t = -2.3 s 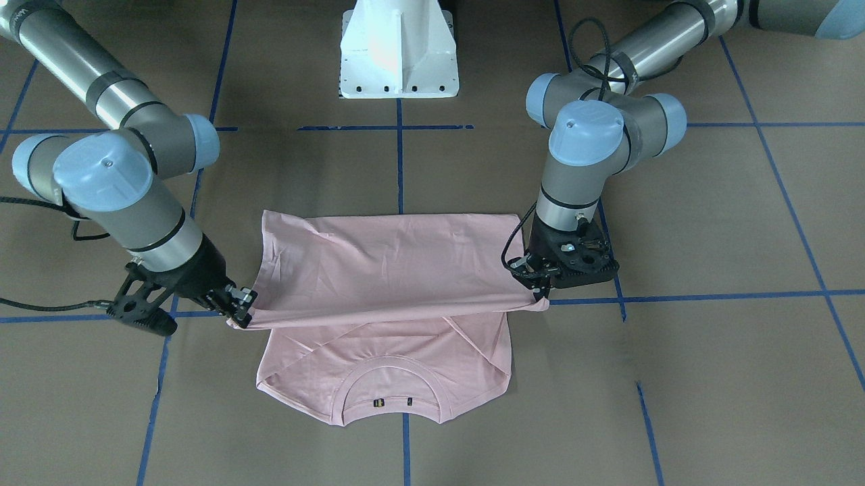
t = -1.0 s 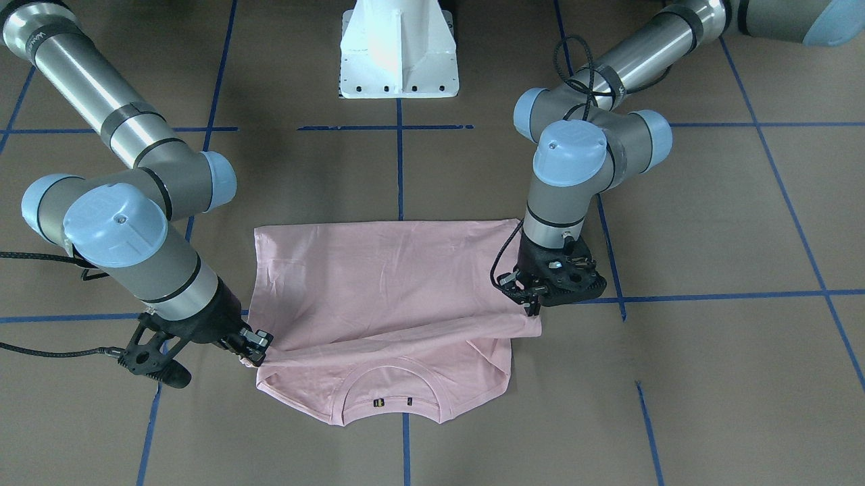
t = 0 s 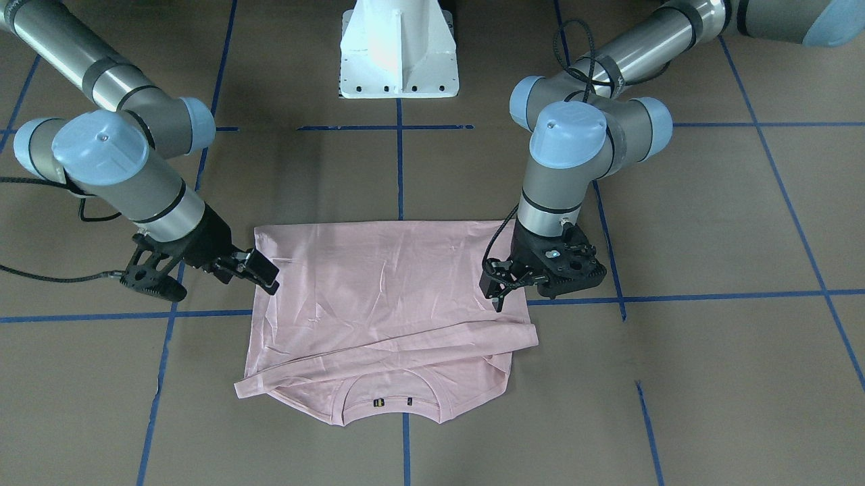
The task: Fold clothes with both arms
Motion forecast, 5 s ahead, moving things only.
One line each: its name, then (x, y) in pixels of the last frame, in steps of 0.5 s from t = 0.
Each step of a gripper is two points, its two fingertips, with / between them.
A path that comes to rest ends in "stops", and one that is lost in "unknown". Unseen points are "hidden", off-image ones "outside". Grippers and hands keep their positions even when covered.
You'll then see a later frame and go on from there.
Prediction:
pink T-shirt: (387, 316) (387, 316) (387, 316) (387, 316) (368, 289) (342, 253) (325, 223) (316, 199) (312, 190) stops
robot's left gripper: (548, 298)/(499, 309) (544, 293)/(495, 305) (541, 291)/(493, 303) (542, 291)/(493, 303) (540, 290)/(492, 302) (536, 285)/(487, 296) (522, 264)/(473, 273) (495, 231)/(449, 240) (472, 189)/(432, 203) (471, 181)/(435, 195) (465, 185)/(441, 194)
robot's right gripper: (276, 293)/(233, 283) (274, 246)/(234, 239) (277, 240)/(242, 233) (276, 238)/(260, 235) (269, 225)/(268, 225) (254, 140)/(254, 140) (278, 73)/(276, 73) (301, 69)/(275, 70) (298, 93)/(261, 96) (289, 102)/(252, 104) (289, 102)/(252, 104)

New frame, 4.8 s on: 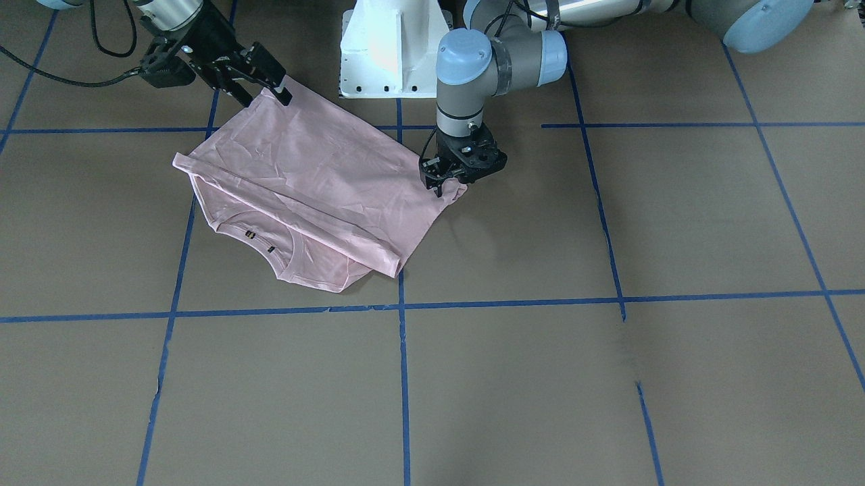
pink T-shirt: (312, 190) (322, 193) (332, 196) (342, 198) (372, 231) (395, 255) (404, 265) (413, 276) stops
robot's left gripper: (469, 182)/(438, 195) (454, 189)/(451, 190) (463, 190)/(462, 191) (490, 233)/(489, 233) (510, 302)/(509, 303) (505, 364)/(504, 364) (520, 378)/(509, 382) (552, 317)/(507, 328) (530, 216)/(492, 229) (488, 149)/(457, 167) (479, 140)/(453, 157)
robot's right gripper: (288, 102)/(252, 105) (290, 102)/(253, 104) (289, 104)/(252, 107) (286, 111)/(250, 112) (285, 113)/(249, 113) (282, 118)/(246, 118) (282, 122)/(246, 122) (278, 131)/(241, 130) (278, 137)/(242, 135) (282, 142)/(246, 139) (284, 143)/(247, 140)

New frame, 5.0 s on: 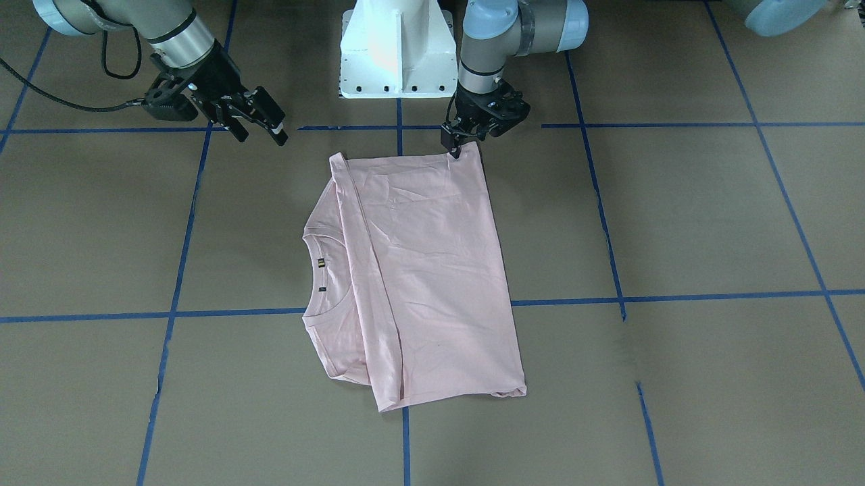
pink T-shirt: (414, 277) (414, 277) (414, 277) (414, 277) (414, 277) (414, 277) (414, 277) (414, 277) (414, 277) (414, 275) (413, 253)
robot's left gripper: (478, 141)/(454, 157) (467, 152)/(465, 153) (466, 150)/(465, 150) (466, 148)/(465, 148) (465, 148)/(465, 148) (465, 148)/(465, 149) (466, 148)/(465, 149) (466, 148)/(466, 149) (467, 149)/(466, 149) (466, 149)/(466, 149) (467, 136)/(466, 137)
robot's right gripper: (284, 143)/(247, 141) (284, 143)/(248, 140) (296, 146)/(259, 142) (339, 152)/(300, 141) (357, 165)/(318, 152) (363, 178)/(324, 165) (358, 187)/(319, 174) (354, 188)/(326, 178) (347, 186)/(335, 182) (344, 181)/(343, 181) (352, 166)/(350, 166)

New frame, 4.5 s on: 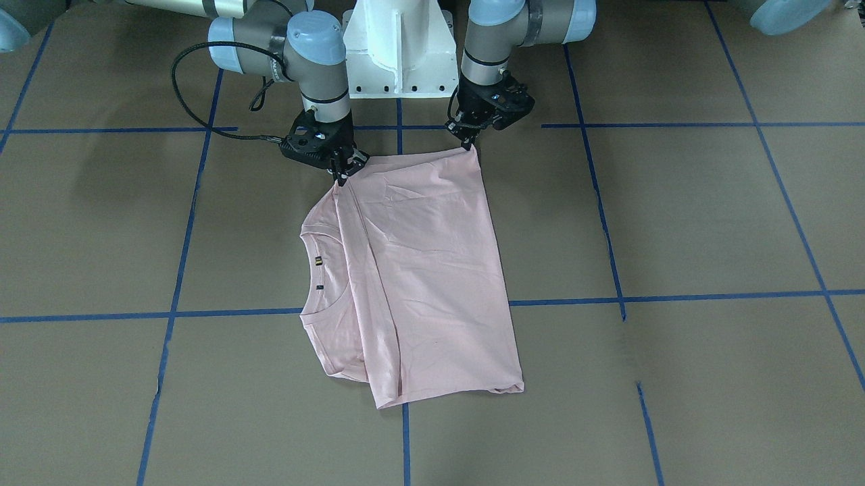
pink T-shirt: (414, 275) (413, 253) (412, 230) (411, 216) (410, 225) (409, 237) (409, 252) (409, 268) stops
robot's left gripper: (466, 149)/(466, 149) (467, 136)/(466, 137) (466, 93)/(466, 94) (468, 84)/(467, 85) (480, 122)/(479, 123) (479, 152)/(478, 152) (503, 248)/(501, 249) (560, 326)/(537, 338) (602, 331)/(559, 348) (780, 333)/(724, 337) outside
robot's right gripper: (344, 181)/(343, 181) (352, 166)/(350, 166) (358, 124)/(356, 124) (359, 113)/(357, 113) (350, 147)/(349, 147) (349, 187)/(347, 187) (360, 291)/(358, 290) (346, 376)/(316, 360) (307, 409)/(258, 387) (98, 414)/(27, 409) outside

